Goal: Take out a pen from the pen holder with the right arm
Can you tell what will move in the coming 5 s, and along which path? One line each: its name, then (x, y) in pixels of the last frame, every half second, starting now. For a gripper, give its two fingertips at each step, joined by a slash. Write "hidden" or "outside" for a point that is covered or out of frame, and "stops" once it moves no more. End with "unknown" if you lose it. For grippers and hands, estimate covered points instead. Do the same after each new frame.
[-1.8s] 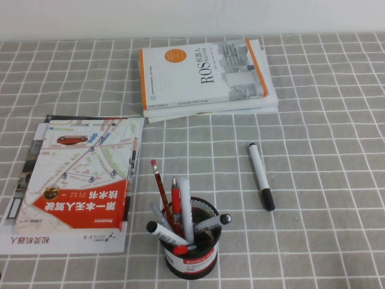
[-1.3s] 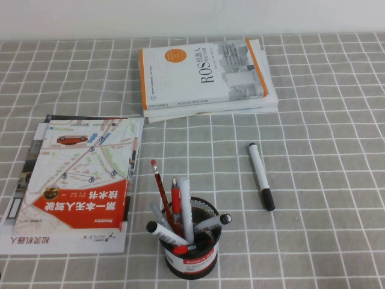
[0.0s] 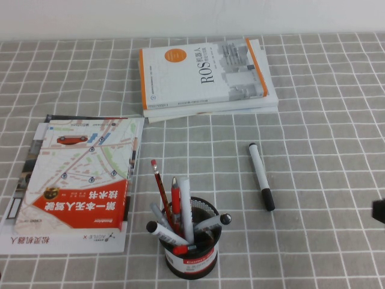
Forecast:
black robot gripper: (373, 210)/(384, 184) (331, 212)/(350, 185) (289, 215)/(315, 187) (250, 229)/(279, 196) (225, 253)/(248, 215) (214, 255)/(236, 220) (207, 232)/(232, 201) (200, 220)/(227, 193) (194, 216)/(220, 194) (198, 213)/(215, 200) (202, 211)/(212, 200)

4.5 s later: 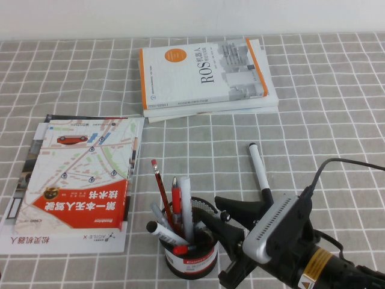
white marker with black cap and printed label: (200, 226) (200, 222) (203, 203) (232, 206) (274, 196) (335, 208) (260, 180) (251, 179) stops
black robot gripper: (198, 213)/(215, 200) (202, 211)/(212, 200) (208, 192)/(219, 180) (233, 186)/(246, 174) (273, 161)/(287, 149) (322, 175)/(321, 164) (248, 149)/(261, 144) (241, 151)/(254, 147) (240, 143)/(254, 139) (239, 135)/(253, 131) (245, 131)/(260, 128)

